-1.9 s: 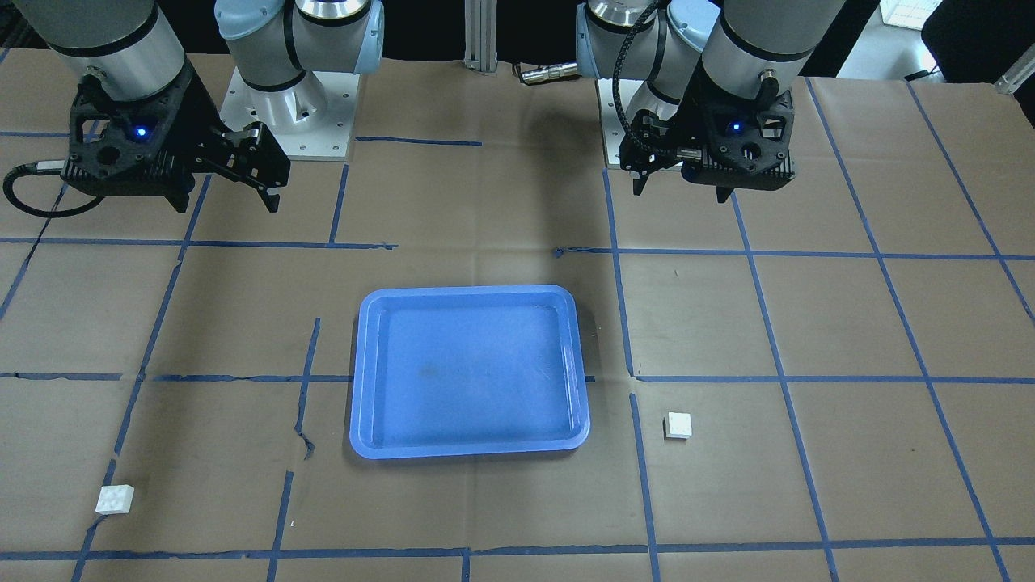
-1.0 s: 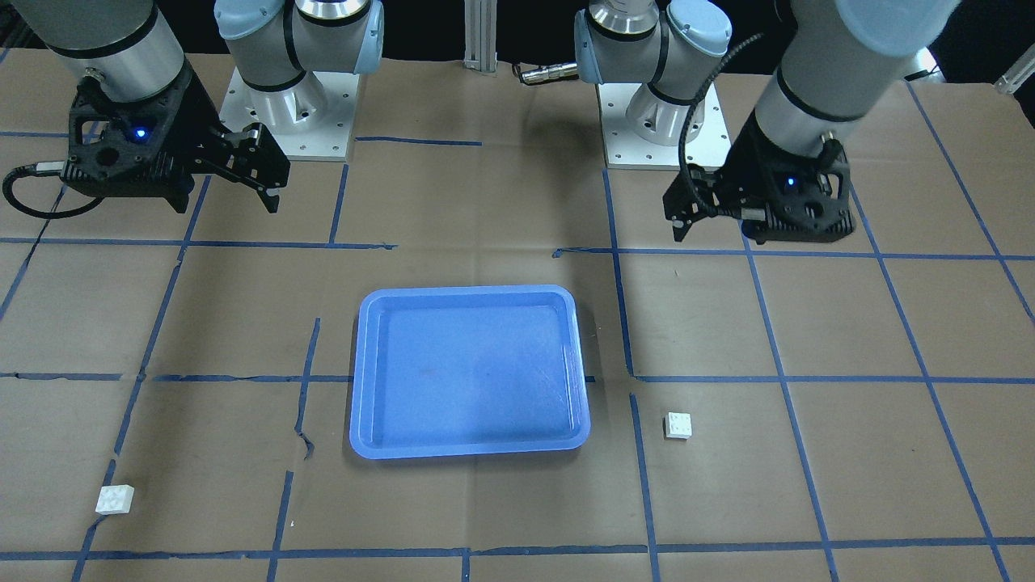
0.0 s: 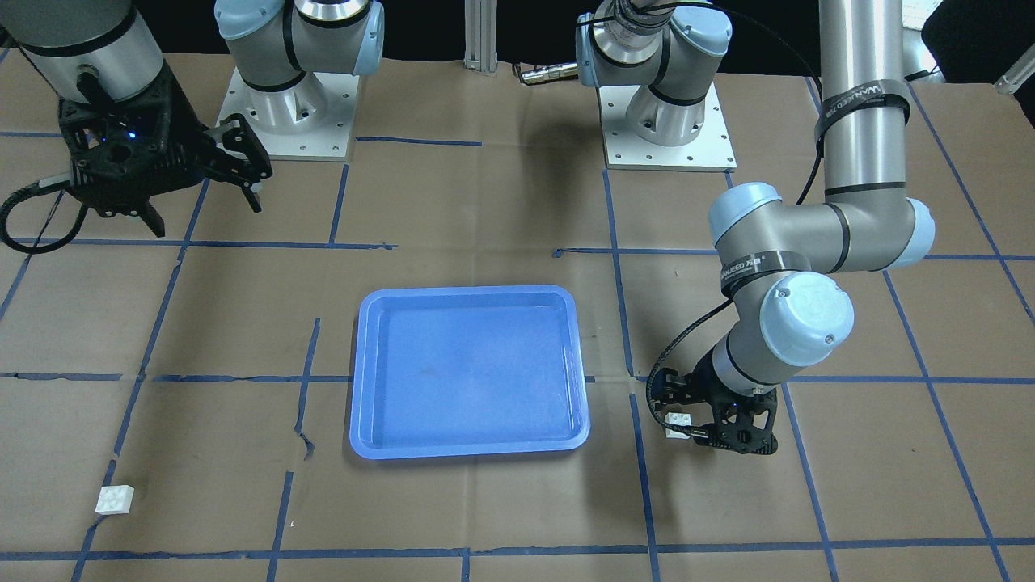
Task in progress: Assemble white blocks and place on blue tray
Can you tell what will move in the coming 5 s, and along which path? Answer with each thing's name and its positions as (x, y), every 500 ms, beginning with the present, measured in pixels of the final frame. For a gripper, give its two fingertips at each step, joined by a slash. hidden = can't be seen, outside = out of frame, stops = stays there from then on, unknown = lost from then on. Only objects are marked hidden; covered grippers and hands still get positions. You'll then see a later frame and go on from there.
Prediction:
white block: (678, 425) (678, 425) (678, 425) hidden hidden (575, 380) (526, 363) (483, 350) stops
white block: (115, 500) (115, 500) (115, 500) (115, 500) (115, 500) (115, 500) (115, 500) (114, 499) (112, 498) (94, 499) (140, 462)
robot's left gripper: (714, 415)/(655, 407) (703, 417)/(654, 410) (694, 419)/(659, 414) (689, 421)/(667, 417) (648, 405)/(628, 392) (583, 386)/(573, 365) (521, 367)/(517, 347) (490, 358)/(489, 338) (484, 363)/(483, 343) (484, 372)/(483, 334) (493, 355)/(486, 304)
robot's right gripper: (239, 212)/(153, 243) (147, 245)/(86, 309) (50, 317)/(16, 395) (22, 407)/outside (68, 455)/(37, 530) (103, 469)/(77, 539) (117, 469)/(96, 536) (130, 466)/(113, 523) (128, 483)/(120, 512) (114, 488)/(105, 514) (123, 463)/(114, 491)

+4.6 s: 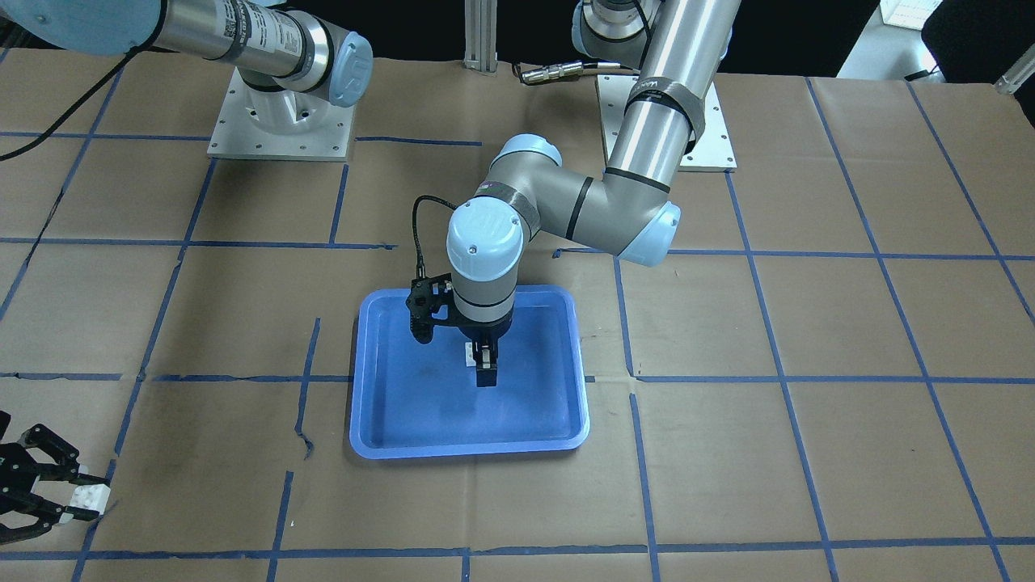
white block: (89, 500) (156, 450) (223, 400) (300, 381) (378, 364) (442, 351) (450, 352) (456, 352) stops
robot's left gripper: (485, 375)/(482, 328) (505, 338)/(495, 286) (589, 247)/(559, 189) (657, 207)/(608, 155) (720, 208)/(645, 176) (738, 198)/(654, 188) (739, 179)/(657, 177) (739, 181)/(658, 178) (741, 181)/(660, 177) (742, 181)/(661, 177) (750, 183)/(668, 179)
robot's right gripper: (108, 487)/(99, 514) (139, 448)/(131, 476) (234, 392)/(229, 417) (354, 376)/(349, 400) (441, 357)/(436, 378) (450, 344)/(447, 363) (455, 345)/(453, 364) (466, 342)/(465, 361) stops

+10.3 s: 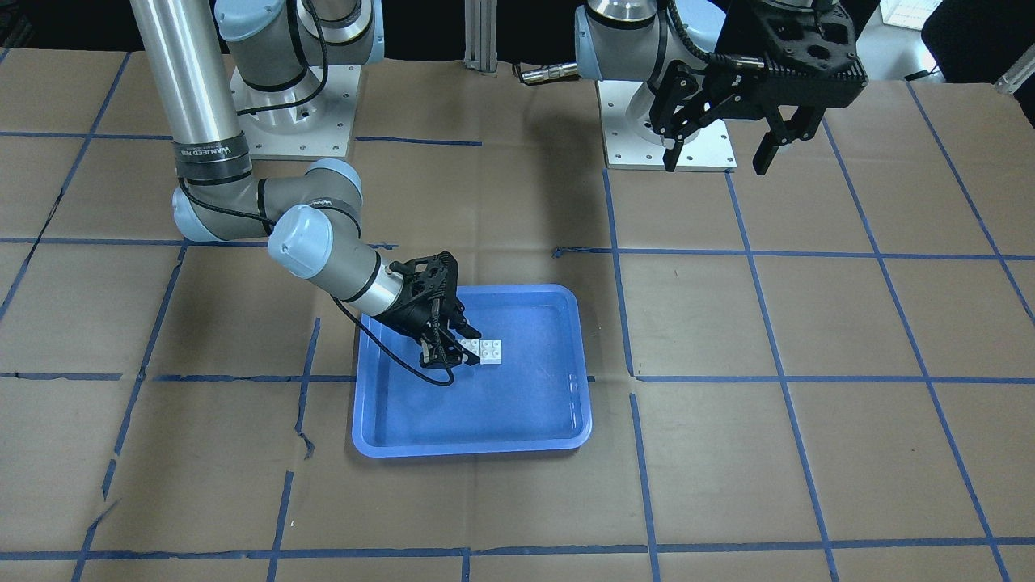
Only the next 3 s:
robot's right gripper: (478, 338)/(476, 362) (468, 324)/(459, 375) (432, 311)/(407, 365) (379, 309)/(328, 356) (302, 286)/(226, 312) (253, 227)/(167, 229) (286, 188)/(202, 187)

